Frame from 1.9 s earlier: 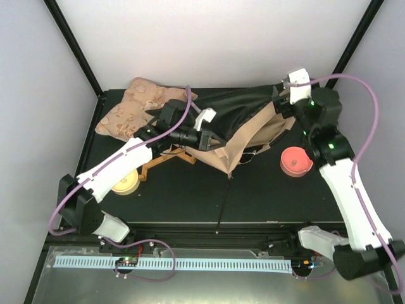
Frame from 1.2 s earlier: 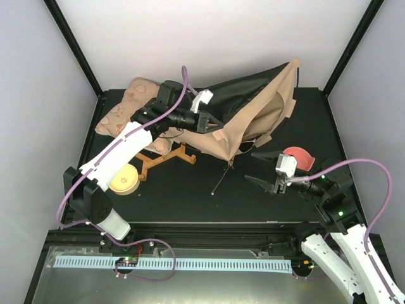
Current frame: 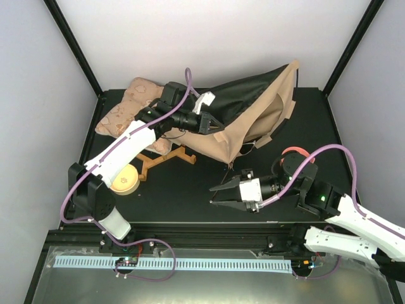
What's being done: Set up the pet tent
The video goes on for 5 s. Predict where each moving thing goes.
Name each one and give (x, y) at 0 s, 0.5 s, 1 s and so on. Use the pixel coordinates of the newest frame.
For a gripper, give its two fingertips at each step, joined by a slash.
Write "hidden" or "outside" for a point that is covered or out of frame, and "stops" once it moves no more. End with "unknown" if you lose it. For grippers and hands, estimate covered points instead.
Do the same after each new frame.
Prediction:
tan and black pet tent: (239, 114) (237, 118) (235, 122) (231, 123) (239, 124) (246, 128) (250, 137) (253, 144) (253, 144) (254, 145) (259, 151)
robot's left gripper: (223, 128)/(223, 128) (220, 132)/(220, 131) (206, 146)/(207, 146) (200, 151)/(200, 151) (203, 134)/(204, 134) (199, 139)/(199, 138) (195, 144)/(196, 143) (195, 145)/(196, 145) (195, 145)/(196, 145) (196, 147)/(196, 147) (194, 148)/(197, 147)
robot's right gripper: (213, 202)/(211, 190) (213, 193)/(213, 192) (210, 186)/(210, 185) (200, 193)/(200, 191) (194, 180)/(194, 179) (200, 181)/(200, 180) (202, 182)/(202, 181) (201, 177)/(201, 176) (202, 172)/(203, 172) (200, 170)/(200, 169) (193, 167)/(194, 166)

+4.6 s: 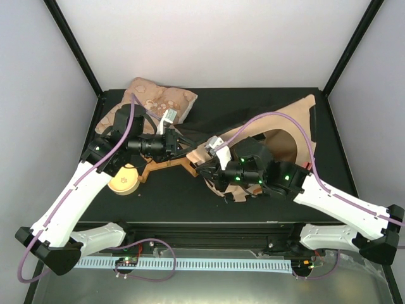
tan and black pet tent: (254, 146) (261, 153) (261, 155) stops
robot's left gripper: (196, 147)/(196, 147) (192, 151)/(197, 148) (181, 148)/(187, 147) (188, 140)/(191, 139) (191, 142)/(191, 141) (189, 142)/(190, 142) (192, 137)/(192, 137) (194, 141)/(194, 141) (195, 145)/(195, 145) (191, 154)/(196, 152) (195, 149)/(196, 149)
robot's right gripper: (197, 169)/(198, 168) (194, 164)/(194, 163) (194, 161)/(195, 161) (194, 162)/(195, 161) (194, 161)/(195, 161) (192, 163)/(193, 162) (192, 163)/(193, 162) (193, 163)/(193, 162) (195, 164)/(196, 163) (194, 157)/(195, 157) (194, 156)/(195, 156)

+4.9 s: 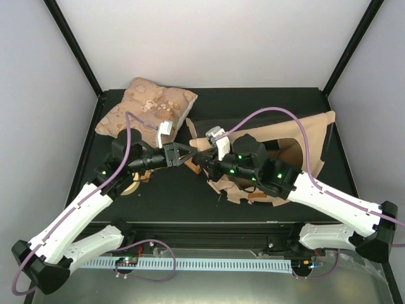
tan and black pet tent: (263, 157) (262, 151) (246, 130) (219, 115) (209, 120) (200, 126) (192, 133) (191, 134) (194, 139) (193, 156) (184, 165)
robot's left gripper: (195, 150)/(196, 150) (192, 142)/(193, 142) (177, 118)/(177, 118) (148, 97)/(148, 97) (130, 102)/(130, 101) (124, 110)/(124, 109) (116, 121)/(116, 120) (116, 129)/(116, 128) (118, 146)/(123, 130) (88, 147)/(98, 128) (148, 71)/(164, 77)
robot's right gripper: (194, 157)/(195, 156) (197, 161)/(203, 156) (223, 171)/(232, 162) (233, 189)/(243, 183) (247, 169)/(256, 170) (263, 159)/(272, 164) (260, 150)/(266, 155) (257, 142)/(258, 142) (260, 138)/(260, 138) (257, 140)/(258, 140) (246, 143)/(246, 142)

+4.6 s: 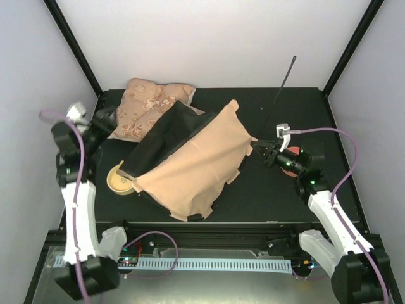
tan and black pet tent: (189, 158) (181, 167) (174, 176) (171, 179) (172, 181) (173, 183) (174, 183) (174, 183) (169, 177) (158, 143) (169, 131)
robot's left gripper: (104, 120)/(115, 109) (158, 69)/(175, 78) (196, 96)/(205, 109) (202, 115)/(206, 123) (202, 124)/(202, 125) (199, 124)/(200, 124) (199, 124)/(199, 125) (199, 125)/(199, 125) (200, 120)/(200, 121) (206, 86)/(206, 86) (235, 83)/(235, 83)
robot's right gripper: (251, 143)/(252, 142) (241, 146)/(242, 145) (236, 151)/(237, 150) (236, 150)/(237, 149) (234, 150)/(240, 142) (247, 116)/(256, 103) (247, 95)/(253, 88) (244, 82)/(250, 75) (246, 86)/(247, 84) (255, 106)/(255, 104) (269, 111)/(270, 110)

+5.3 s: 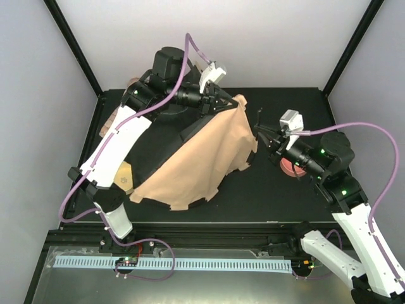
tan and black pet tent: (187, 144) (175, 151) (171, 151) (171, 151) (170, 151) (171, 151) (174, 149) (208, 139) (233, 134) (245, 130) (239, 129)
robot's left gripper: (237, 104)/(237, 104) (221, 131)/(221, 131) (221, 132)/(221, 133) (221, 134)/(221, 135) (221, 136)/(221, 136) (224, 140)/(224, 141) (218, 117)/(224, 144) (129, 92)/(146, 133) (172, 136)/(185, 168) (188, 158)/(197, 187) (206, 171)/(207, 199)
robot's right gripper: (254, 128)/(255, 127) (236, 151)/(236, 150) (230, 156)/(231, 155) (230, 155)/(230, 154) (229, 156)/(229, 155) (231, 152)/(231, 152) (233, 145)/(234, 144) (273, 115)/(274, 114) (301, 102)/(302, 101) (271, 109)/(272, 109) (267, 104)/(268, 103)

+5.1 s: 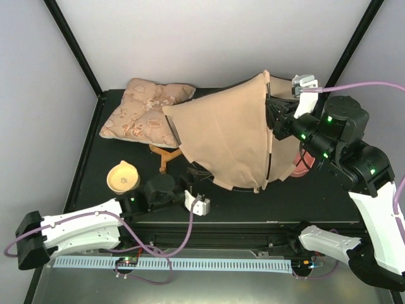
tan and black pet tent: (237, 129) (233, 130) (238, 128) (237, 111) (245, 121) (190, 95) (134, 87) (107, 80) (104, 70) (101, 63) (101, 62)
patterned tan cushion: (147, 112) (147, 112) (147, 112) (147, 112) (147, 112) hidden (147, 112) (148, 112) (148, 112) (159, 112) (185, 111)
robot's left gripper: (211, 173)/(210, 199) (223, 171)/(218, 187) (230, 176)/(229, 179) (234, 168)/(234, 168) (210, 108)/(211, 109) (131, 81)/(132, 81) (76, 79)/(78, 79) (67, 68)/(69, 68) (62, 55)/(63, 54) (67, 54)/(68, 54) (69, 52)/(70, 52)
robot's right gripper: (268, 101)/(269, 101) (266, 101)/(267, 100) (266, 99)/(267, 99) (268, 96)/(289, 87) (302, 119)/(329, 100) (251, 159)/(263, 142) (225, 159)/(236, 149) (191, 148)/(204, 146) (165, 136)/(181, 137) (168, 133)/(168, 133) (236, 80)/(237, 80)

